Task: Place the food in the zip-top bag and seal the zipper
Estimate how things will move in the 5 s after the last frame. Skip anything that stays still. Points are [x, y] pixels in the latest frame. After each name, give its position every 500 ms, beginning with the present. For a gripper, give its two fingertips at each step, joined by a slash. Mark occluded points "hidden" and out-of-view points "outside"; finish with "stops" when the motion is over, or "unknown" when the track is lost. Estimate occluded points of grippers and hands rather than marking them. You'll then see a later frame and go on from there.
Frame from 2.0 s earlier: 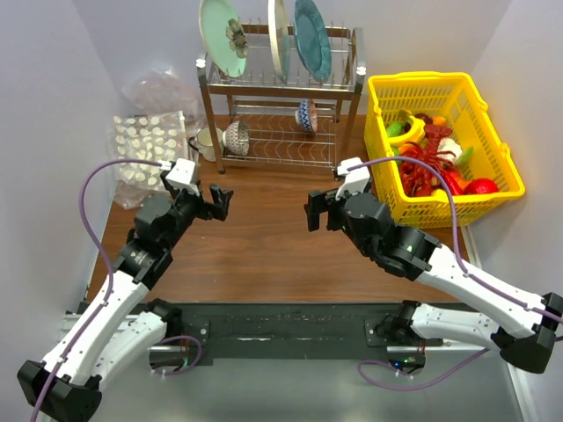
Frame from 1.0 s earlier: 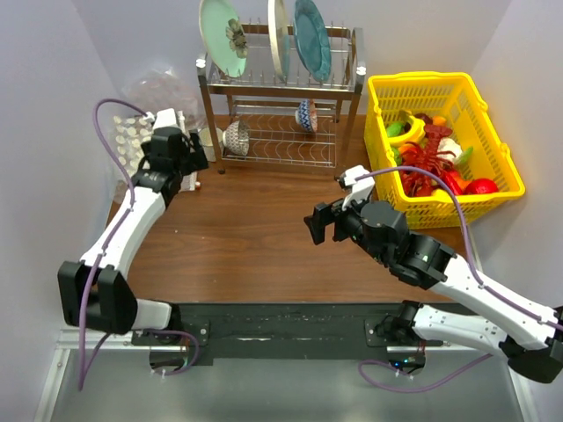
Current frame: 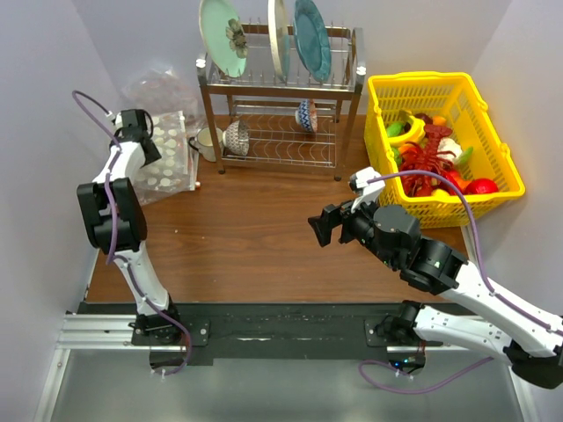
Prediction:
polka-dot zip-top bag: [155, 152] [157, 152] [156, 146] [159, 136] [173, 136] [186, 123] [222, 130] [247, 149] [251, 152] [253, 155] [255, 156]
robot's left gripper: [134, 167]/[149, 160] [144, 172]/[148, 170] [139, 154]/[139, 154] [152, 155]/[152, 155] [170, 164]/[170, 164] [154, 152]/[154, 152] [197, 162]/[197, 162] [215, 169]/[215, 169] [216, 171]/[216, 171] stops
robot's right gripper: [309, 218]/[340, 203] [311, 217]/[341, 203] [311, 218]/[341, 204] [302, 223]/[331, 209] [295, 223]/[324, 210] [302, 213]/[333, 202] [312, 208]/[343, 197] [310, 203]/[340, 193] [327, 157]/[344, 157] [312, 156]/[319, 153] [293, 159]/[295, 157]

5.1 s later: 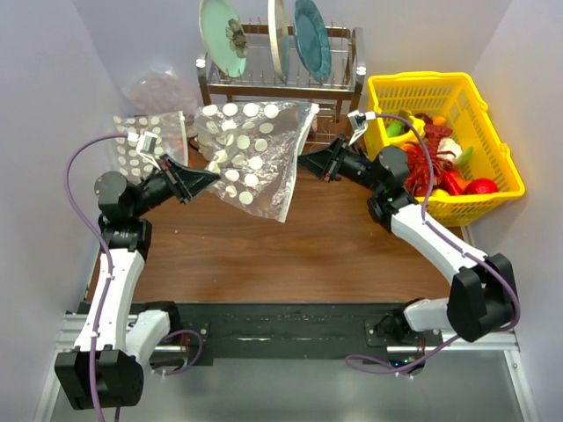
polka-dot zip-top bag: [255, 156] [270, 168] [293, 205] [283, 200] [284, 206] [274, 193] [269, 199] [265, 201] [261, 189] [250, 189] [253, 199]
robot's left gripper: [219, 174]/[219, 174] [209, 171]/[222, 175] [242, 174]/[258, 182] [268, 180]/[282, 188] [280, 187]/[285, 191] [262, 171]/[262, 171] [247, 176]/[247, 176] [257, 180]/[257, 180] [254, 166]/[254, 166] [254, 176]/[254, 176] [265, 186]/[265, 186]
robot's right gripper: [293, 158]/[294, 158] [303, 162]/[303, 162] [293, 188]/[293, 188] [291, 192]/[291, 192] [290, 194]/[290, 194] [302, 199]/[302, 199] [302, 209]/[307, 209] [310, 185]/[325, 184] [376, 149]/[394, 153] [415, 151]/[434, 160] [420, 161]/[446, 176]

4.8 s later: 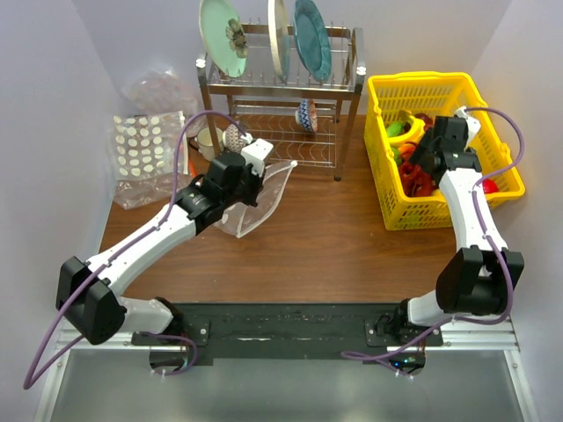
red lychee bunch: [424, 178] [424, 178] [424, 178] [425, 177] [427, 175] [427, 175] [424, 175] [421, 173] [417, 169] stops
red toy lobster: [426, 161] [424, 162] [422, 162] [415, 154] [408, 146] [408, 146] [408, 144] stops
red chili pepper: hidden hidden hidden hidden [450, 183] [450, 183] [439, 181] [432, 171] [438, 158] [435, 155] [431, 156]
robot's right gripper: [420, 161]/[444, 174] [417, 159]/[444, 175] [418, 159]/[443, 174] [429, 149]/[435, 154] [414, 98]/[430, 109] [437, 150]/[455, 161] [426, 166]/[444, 180] [435, 150]/[445, 158] [447, 129]/[456, 137] [440, 128]/[450, 136] [436, 130]/[445, 138]

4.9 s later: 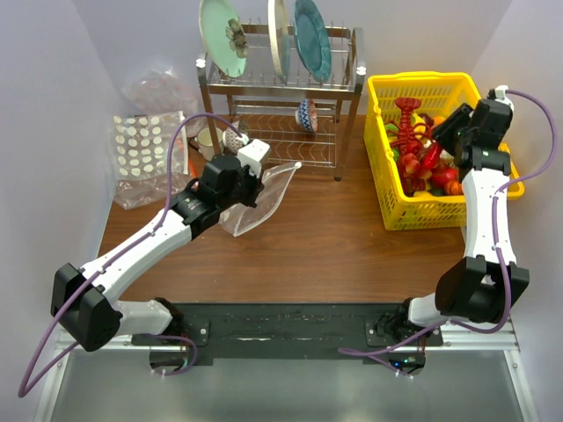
polka-dot zip-top bag: [254, 198] [254, 198] [254, 198] [254, 198] [254, 198] [253, 198] [255, 200] [259, 200] [275, 202] [288, 206] [284, 192]
red lychee bunch: [416, 170] [415, 170] [416, 172] [417, 173] [416, 173] [430, 148] [384, 150] [317, 179] [307, 193] [311, 185] [312, 195]
red chili pepper: [431, 156] [432, 162] [443, 180] [449, 192] [449, 192] [449, 192] hidden [449, 192] stops
robot's left gripper: [263, 186]/[263, 186] [263, 186]/[263, 186] [263, 186]/[263, 186] [263, 186]/[263, 186] [262, 186]/[262, 186] [262, 186]/[262, 186] [263, 187]/[263, 187] [271, 185]/[271, 185] [283, 182]/[283, 182] [296, 184]/[296, 184] [285, 168]/[285, 168]
robot's right gripper: [436, 130]/[445, 138] [434, 135]/[443, 143] [440, 136]/[440, 136] [437, 137]/[454, 150] [427, 152]/[431, 155] [446, 123]/[447, 124] [430, 89]/[431, 89] [315, 147]/[316, 148] [297, 164]/[297, 163] [319, 147]/[319, 146] [316, 162]/[316, 162]

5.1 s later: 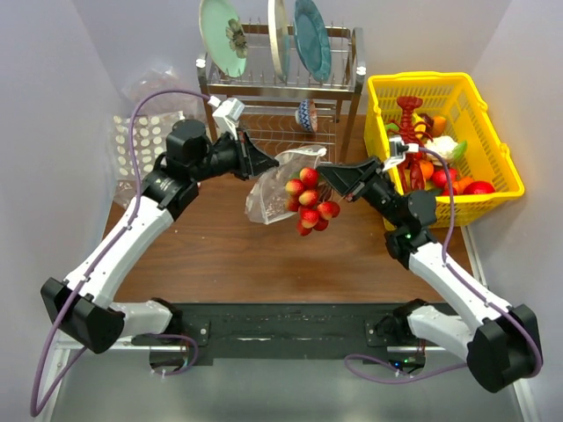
polka-dot zip-top bag: [281, 186] [280, 178] [278, 171] [278, 171] [284, 180] [293, 191] [289, 197] [290, 222] [300, 231] stops
red lychee bunch: [311, 200] [311, 198] [310, 196] [310, 195] [315, 194] [322, 193] [318, 203] [322, 227] [328, 252] [325, 257] [317, 253]
robot's left gripper: [279, 163]/[279, 163] [293, 166]/[293, 166] [307, 183]/[307, 183] [310, 189]/[310, 189] [322, 199]/[322, 199] [329, 219]/[329, 219] [332, 213]/[332, 213] [334, 214]/[334, 214] [334, 227]/[334, 227] [330, 232]/[330, 232] [325, 235]/[325, 235]
robot's right gripper: [318, 166]/[318, 166] [304, 169]/[305, 169] [313, 160]/[314, 160] [324, 165]/[324, 165] [330, 173]/[330, 174] [339, 175]/[339, 176] [330, 184]/[330, 185] [333, 197]/[335, 202] [344, 202]/[355, 216] [345, 237]/[366, 241] [323, 256]/[345, 260]

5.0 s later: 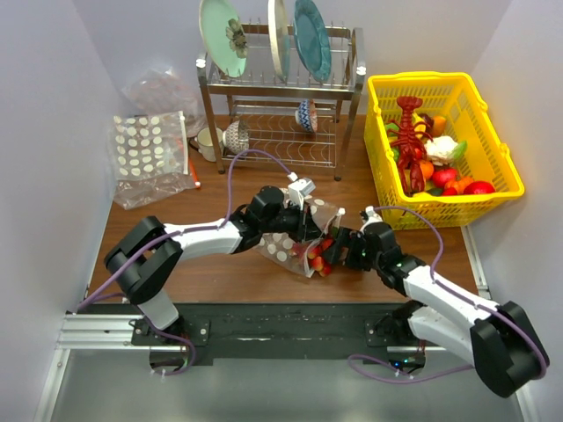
polka-dot zip-top bag: [299, 235] [296, 229] [301, 222] [307, 218] [301, 235] [306, 245] [305, 250] [305, 248] [308, 248] [314, 242] [314, 243]
red lychee bunch: [317, 253] [315, 248] [316, 246] [317, 244] [319, 253] [331, 264] [334, 266] [333, 266] [333, 266] [315, 260] [315, 260]
robot's left gripper: [325, 235]/[325, 235] [326, 236]/[326, 236] [335, 232]/[335, 232] [341, 238]/[341, 238] [339, 251]/[339, 251] [343, 241]/[343, 241] [339, 247]/[339, 247] [338, 242]/[338, 242] [341, 246]/[341, 246] stops
robot's right gripper: [322, 255]/[344, 259] [322, 246]/[330, 246] [321, 246]/[329, 246] [322, 241]/[328, 242] [324, 242]/[336, 247] [338, 240]/[354, 245] [362, 251]/[362, 251] [361, 264]/[361, 264] [357, 277]/[357, 277] [332, 261]/[351, 270] [341, 262]/[353, 267]

